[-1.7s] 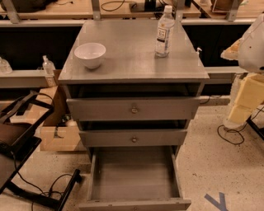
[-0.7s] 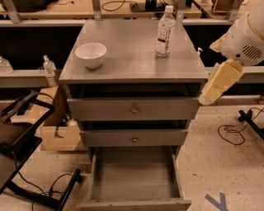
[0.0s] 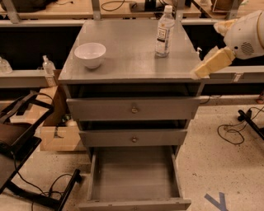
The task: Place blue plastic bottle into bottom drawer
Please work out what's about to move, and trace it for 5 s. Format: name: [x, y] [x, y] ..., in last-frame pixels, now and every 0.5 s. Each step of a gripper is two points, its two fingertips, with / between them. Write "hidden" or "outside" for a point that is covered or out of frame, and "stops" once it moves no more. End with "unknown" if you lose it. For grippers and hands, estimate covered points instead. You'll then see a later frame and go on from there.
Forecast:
yellow-fingered robot gripper: [193, 75]/[215, 26] [189, 65]/[218, 16] [182, 57]/[215, 12] [175, 50]/[209, 11] [167, 44]/[203, 10] [160, 40]/[194, 16] [155, 38]/[187, 19] [154, 36]/[182, 20] [156, 33]/[180, 20] [163, 29]/[173, 24] [164, 30]/[174, 24]

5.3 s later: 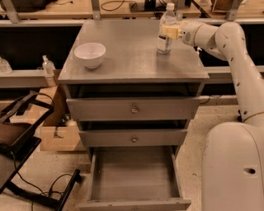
clear plastic water bottle: [167, 30] [165, 30] [163, 30] [163, 29] [163, 29] [163, 29] [163, 29] [161, 30] [159, 30] [157, 26] [156, 14]
yellow-fingered robot gripper: [162, 30]/[173, 24] [159, 30]/[171, 24] [158, 30]/[170, 24] [153, 34]/[177, 23] [150, 35]/[180, 21] [150, 34]/[177, 22] [151, 31]/[169, 23] [151, 31]/[166, 24] [150, 31]/[164, 25] [150, 27]/[162, 21] [148, 15]/[161, 8]

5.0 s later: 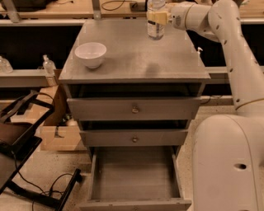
clear plastic water bottle: [156, 14] [166, 13] [176, 17] [188, 25] [189, 35] [190, 54] [193, 88] [184, 107] [180, 112] [167, 136] [157, 150]
yellow-fingered robot gripper: [148, 15]/[161, 8] [158, 15]/[172, 7] [168, 21]/[183, 12] [178, 29]/[195, 18] [179, 41]/[196, 28] [181, 62]/[197, 48] [184, 96]/[200, 82] [177, 113]/[191, 100] [173, 118]/[186, 105] [162, 143]/[173, 129] [153, 156]/[163, 143]

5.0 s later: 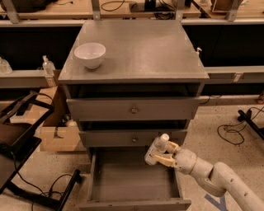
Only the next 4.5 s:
clear plastic water bottle: [157, 150] [152, 152] [149, 153] [142, 158] [133, 164] [127, 169] [120, 174] [118, 176] stops
yellow-fingered robot gripper: [153, 156]/[163, 143] [148, 158]/[157, 145] [145, 159]/[154, 147] [138, 164]/[146, 152] [130, 169]/[137, 157] [124, 174]/[130, 162] [117, 178]/[123, 167] [115, 180]/[121, 168] stops

